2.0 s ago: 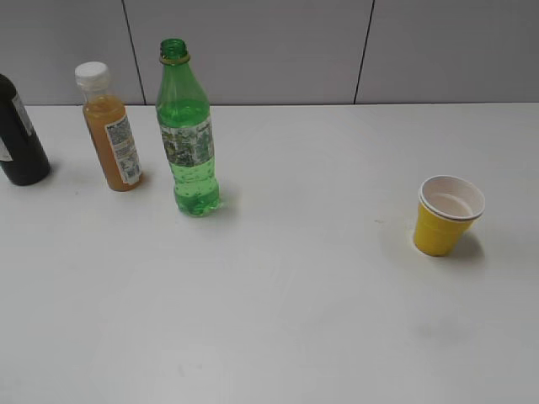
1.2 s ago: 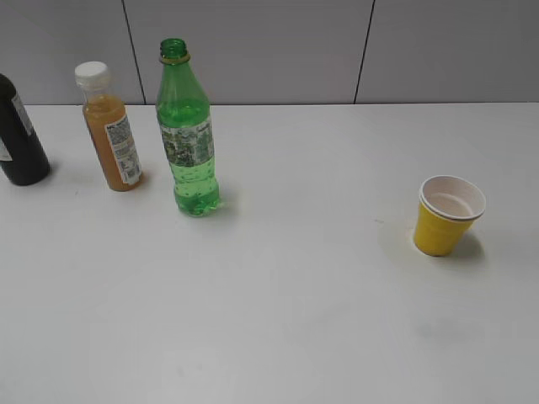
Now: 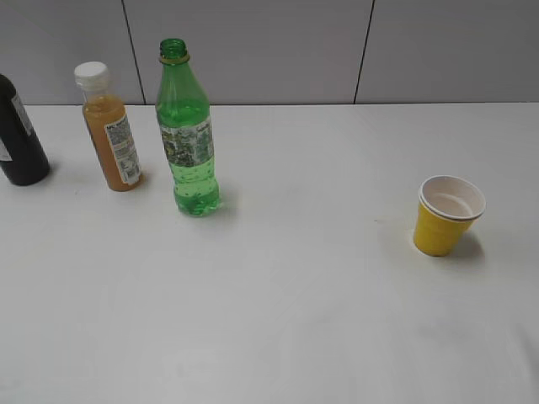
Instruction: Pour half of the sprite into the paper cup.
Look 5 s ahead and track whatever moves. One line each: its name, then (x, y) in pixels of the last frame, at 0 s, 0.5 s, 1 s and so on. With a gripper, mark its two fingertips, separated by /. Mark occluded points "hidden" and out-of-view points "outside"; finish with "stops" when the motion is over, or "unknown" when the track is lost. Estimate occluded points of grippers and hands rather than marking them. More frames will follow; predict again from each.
robot's right gripper: outside (507, 204)/outside (482, 217)/outside (465, 233)/(525, 226) (452, 280)/(508, 275) (432, 268)/(485, 265) (421, 255)/(471, 255) (416, 243)/(463, 244) (411, 234)/(456, 235) (418, 234)/(452, 235) (415, 240)/(448, 238)

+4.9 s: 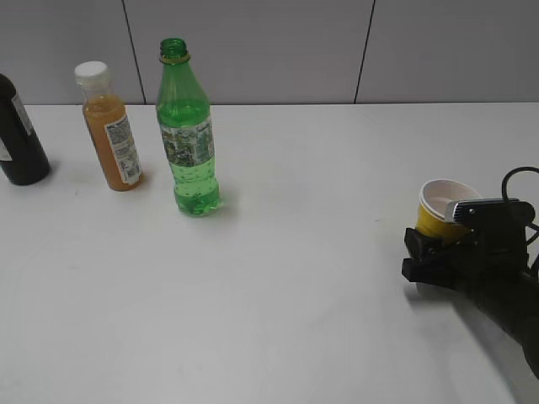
yellow paper cup: (446, 219) (413, 211) (331, 206) (257, 214) (213, 238) (206, 254) stops
robot's right gripper: (419, 240)/(453, 239) (386, 234)/(417, 226) (309, 239)/(332, 217) (218, 240)/(234, 208) (185, 272)/(198, 239) (193, 289)/(202, 254) (189, 291)/(202, 251) (199, 292)/(213, 249) (236, 282)/(250, 241) (301, 219)/(324, 187) (377, 150)/(418, 138)

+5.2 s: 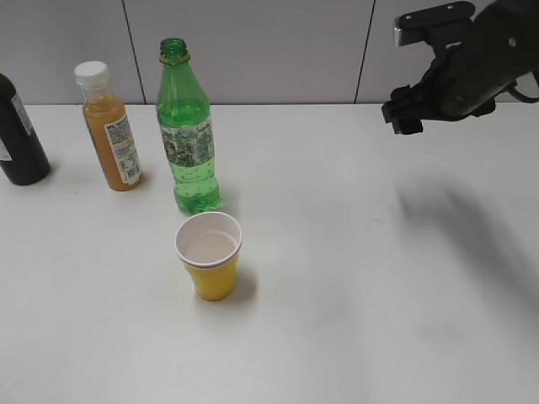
robot's right gripper: (403, 123)/(449, 115) (464, 146)/(516, 144) (530, 182)/outside outside outside outside outside stops

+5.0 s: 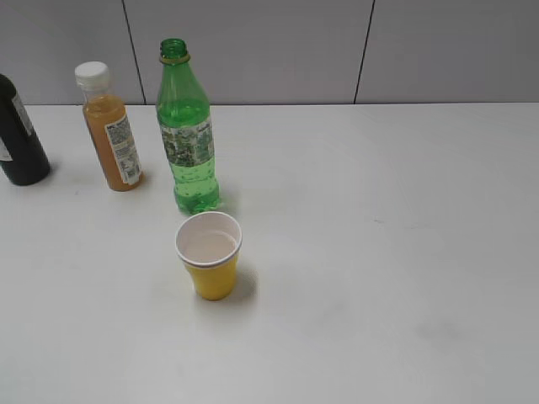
robot's left gripper: outside outside outside outside outside/(18, 51) (75, 77)/(124, 95) (107, 118)/(142, 137) (126, 120)/(162, 140) (152, 129)/(186, 152) (177, 129)/(211, 151) (197, 131)/(230, 151)

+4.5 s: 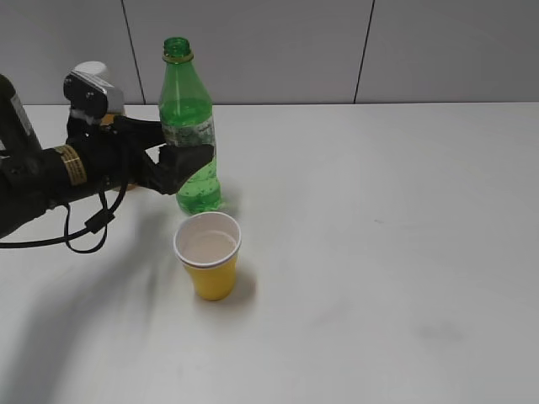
green Sprite bottle: (190, 131) (189, 132) (188, 132) (188, 132) (147, 114) (93, 98) (23, 112) (8, 122) (0, 132) (0, 141) (6, 150)
robot's left gripper: (176, 129)/(210, 151) (196, 131)/(230, 151) (200, 137)/(227, 153) (201, 138)/(223, 150) (163, 123)/(189, 136) (105, 94)/(137, 110) (31, 109)/(71, 124) outside/(17, 152) outside/(3, 148) outside/(8, 158) outside/(25, 170)

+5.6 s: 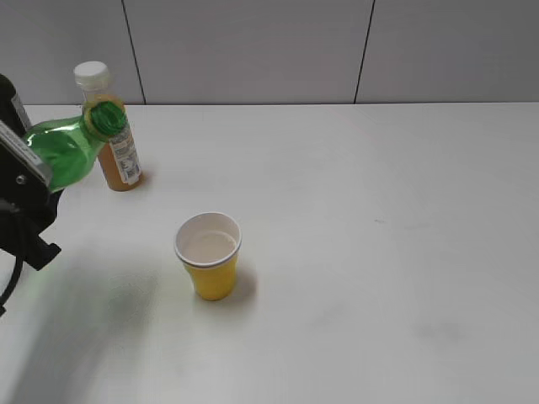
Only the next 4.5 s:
green Sprite bottle: (37, 166) (54, 167) (77, 174) (83, 185) (89, 192) (94, 186) stops
robot's left gripper: (18, 149)/(52, 182) (26, 143)/(57, 176) (50, 148)/(77, 182) (52, 160)/(77, 194) (56, 167)/(77, 201) (60, 156)/(78, 190) (62, 155)/(76, 190) stops

